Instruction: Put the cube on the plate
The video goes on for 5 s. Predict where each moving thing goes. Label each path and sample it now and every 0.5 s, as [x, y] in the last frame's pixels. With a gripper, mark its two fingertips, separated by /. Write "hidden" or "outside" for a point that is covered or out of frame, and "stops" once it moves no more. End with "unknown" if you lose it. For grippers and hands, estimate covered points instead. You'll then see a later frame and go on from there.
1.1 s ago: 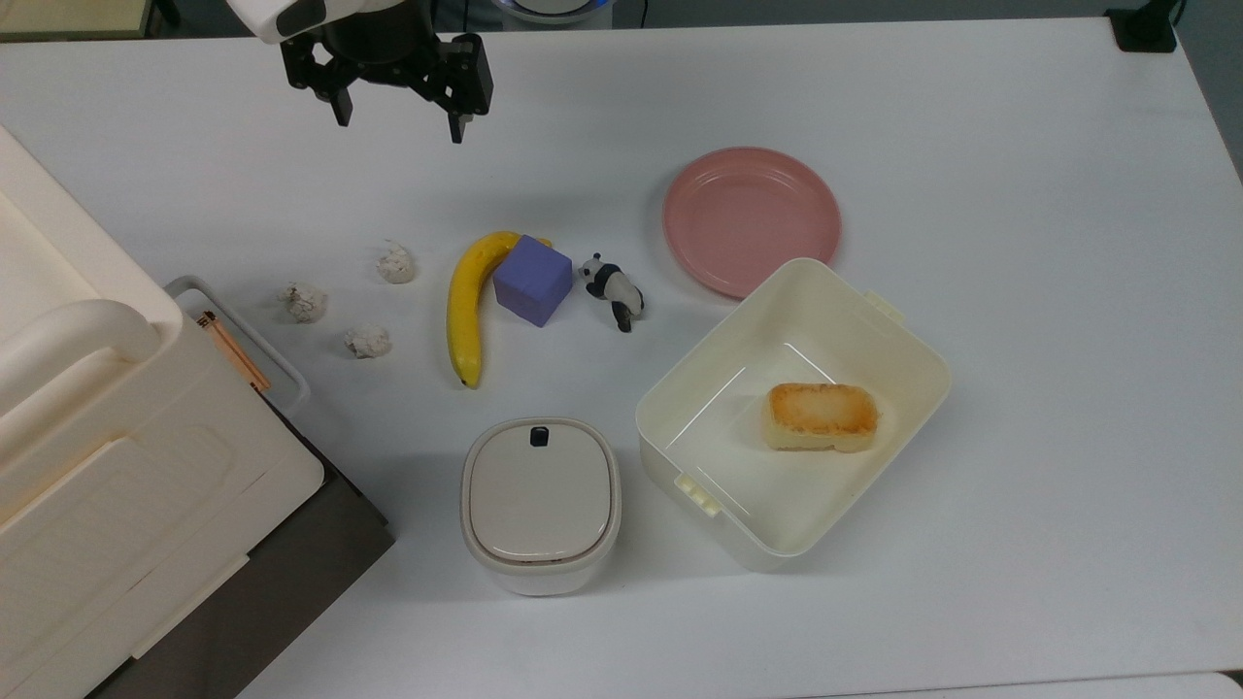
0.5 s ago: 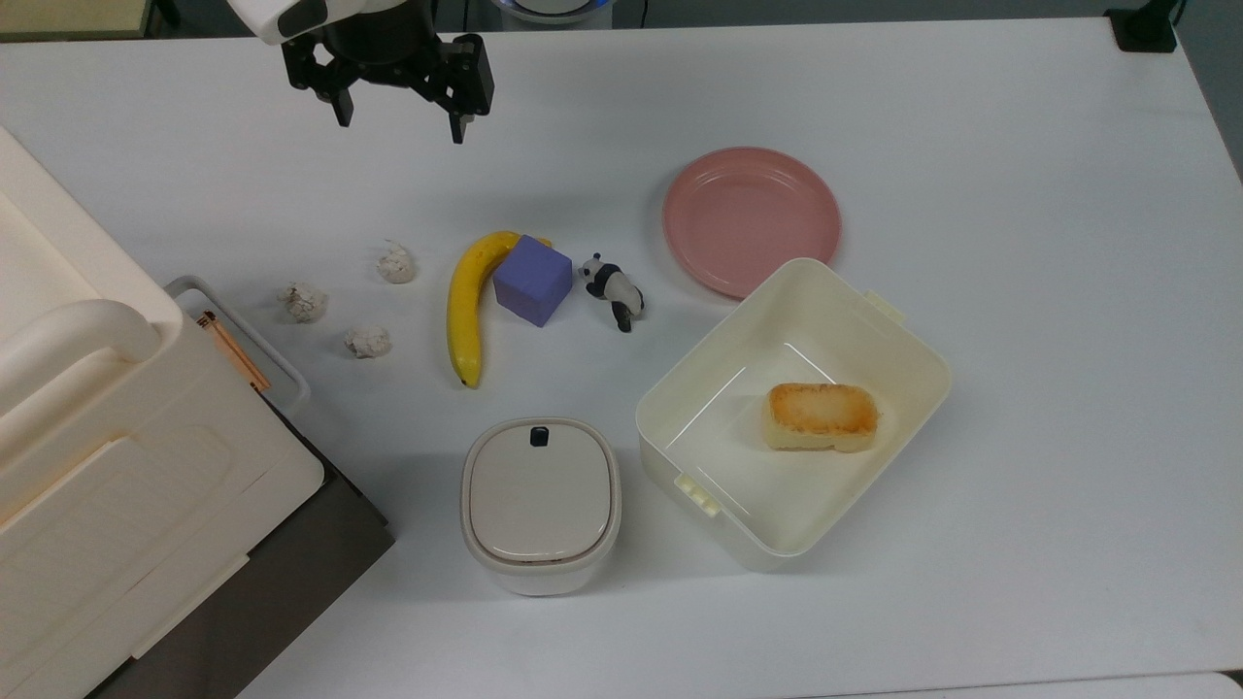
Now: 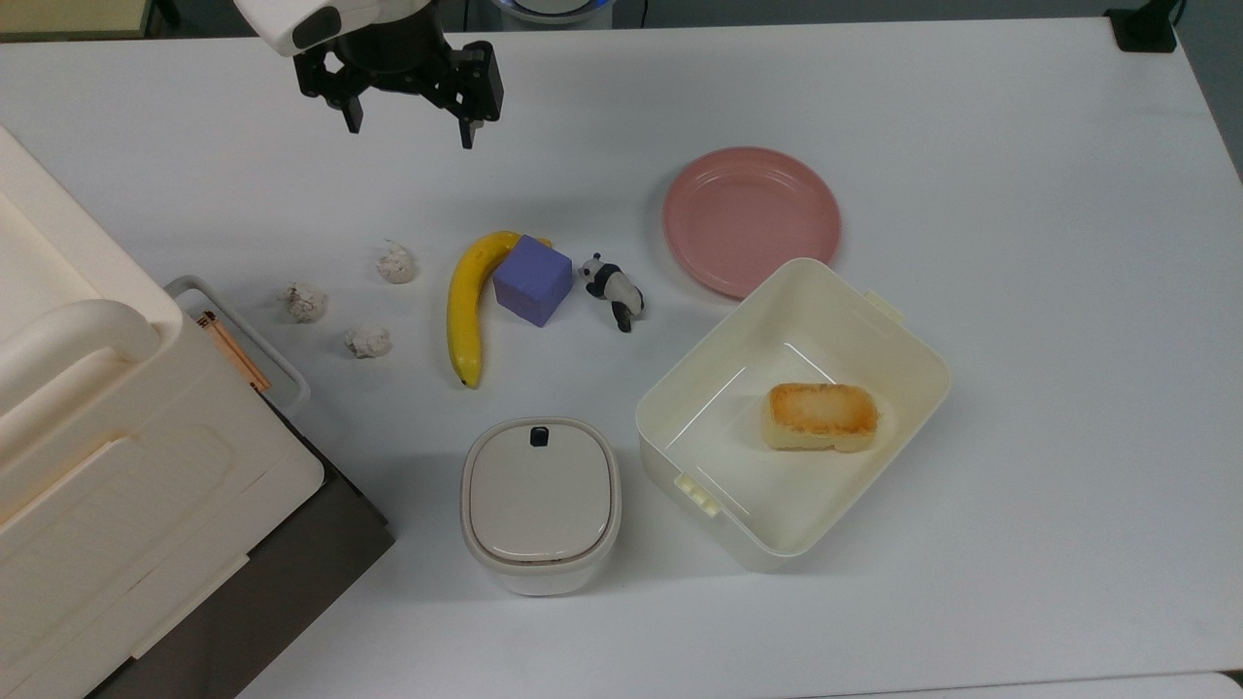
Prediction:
gripper: [360, 127]/[465, 141] [357, 126]/[461, 141] [355, 126]/[459, 141] [354, 125]/[458, 140] [354, 125]/[458, 140] [353, 125]/[457, 140] [341, 130]/[446, 147] [338, 133]/[443, 150] [332, 131]/[436, 149] [332, 132]/[437, 149] [366, 151]/[468, 165]

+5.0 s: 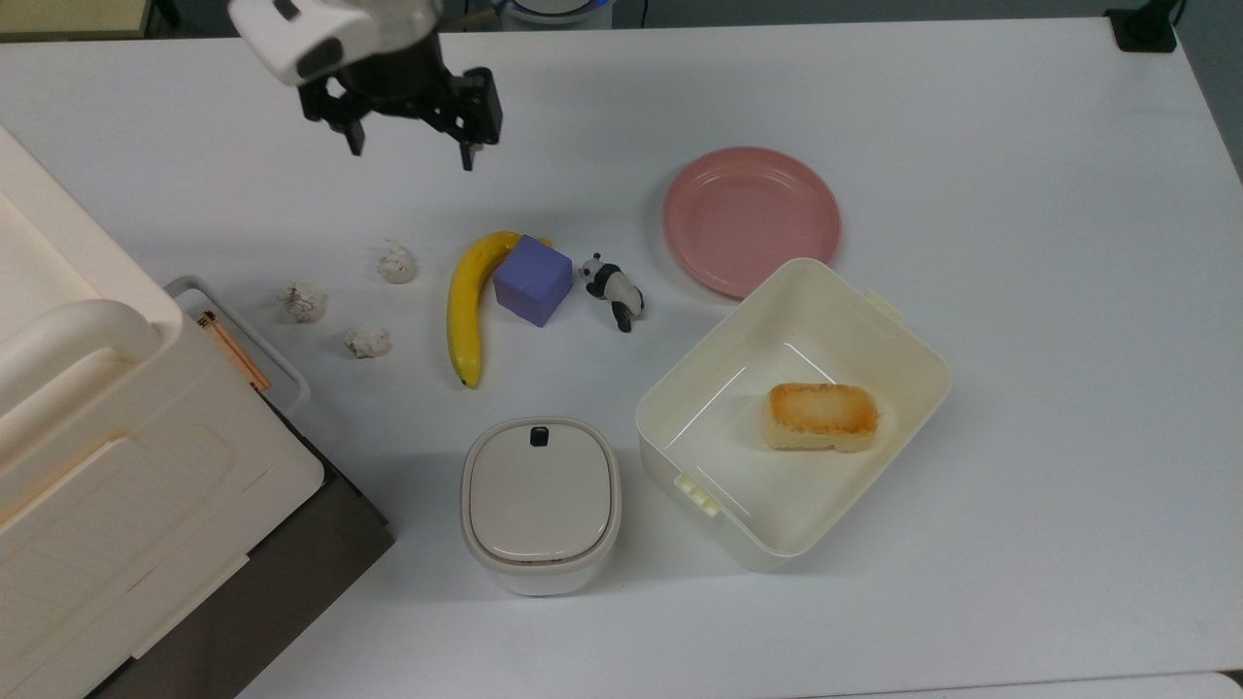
purple cube: [532, 280] [532, 280] [532, 280] [533, 280] [542, 287] [580, 259] [715, 232] [759, 225] stops
gripper: [360, 148]/[462, 162] [460, 181]/[555, 192] [484, 217]/[565, 250] [495, 265]/[569, 299] [526, 285]/[573, 307] [555, 254]/[602, 273] [702, 228]/[751, 244] [732, 212]/[810, 237] [689, 192]/[777, 216] [469, 138]/[569, 156] [375, 118]/[476, 137]

